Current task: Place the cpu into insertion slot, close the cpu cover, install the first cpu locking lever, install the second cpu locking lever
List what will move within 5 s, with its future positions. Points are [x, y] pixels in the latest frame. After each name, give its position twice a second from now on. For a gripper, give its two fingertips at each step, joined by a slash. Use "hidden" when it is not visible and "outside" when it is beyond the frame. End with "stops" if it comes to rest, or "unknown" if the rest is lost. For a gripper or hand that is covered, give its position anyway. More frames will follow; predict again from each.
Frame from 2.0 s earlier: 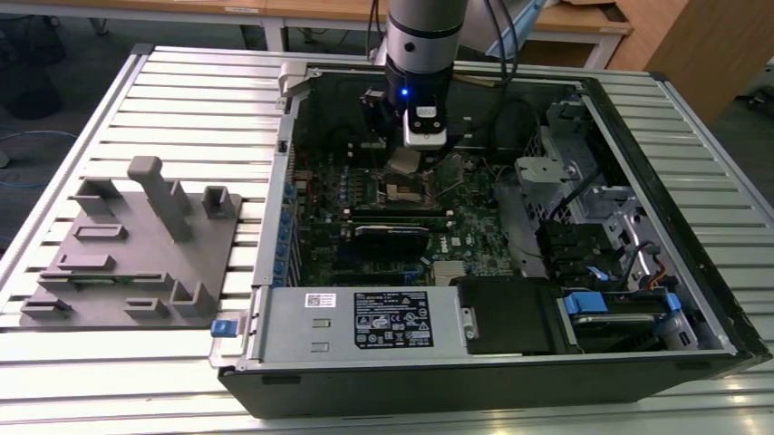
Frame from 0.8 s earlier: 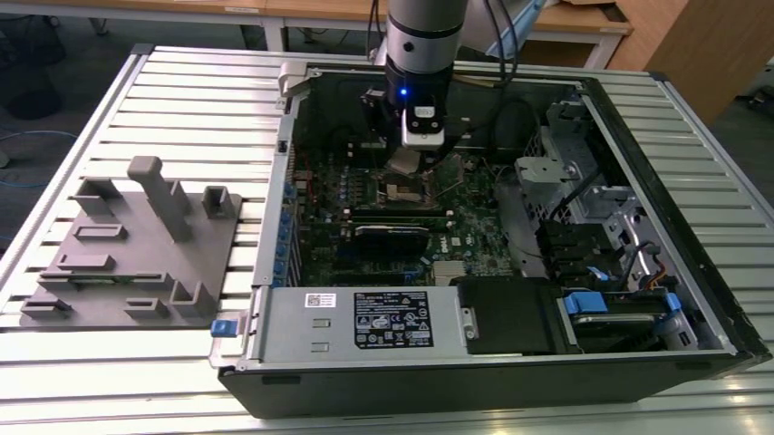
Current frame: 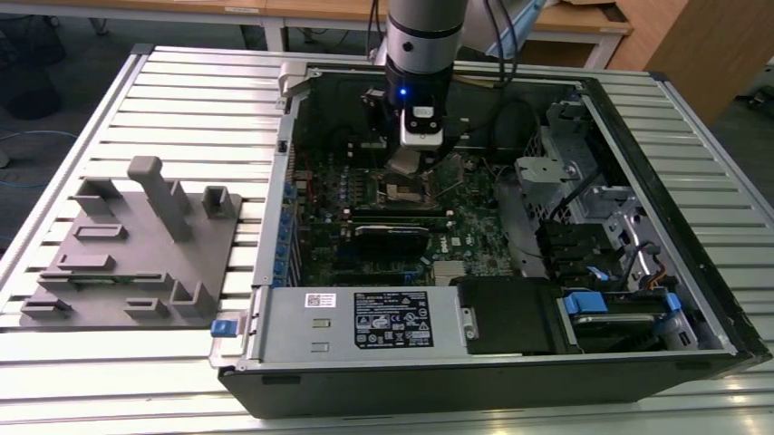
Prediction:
gripper: [421, 178]/[394, 166] [421, 179]/[395, 166] [421, 180]/[397, 166] [421, 182]/[398, 166] [421, 183]/[400, 166] [420, 185]/[402, 166] [420, 186]/[403, 167] [419, 188]/[405, 167] stops

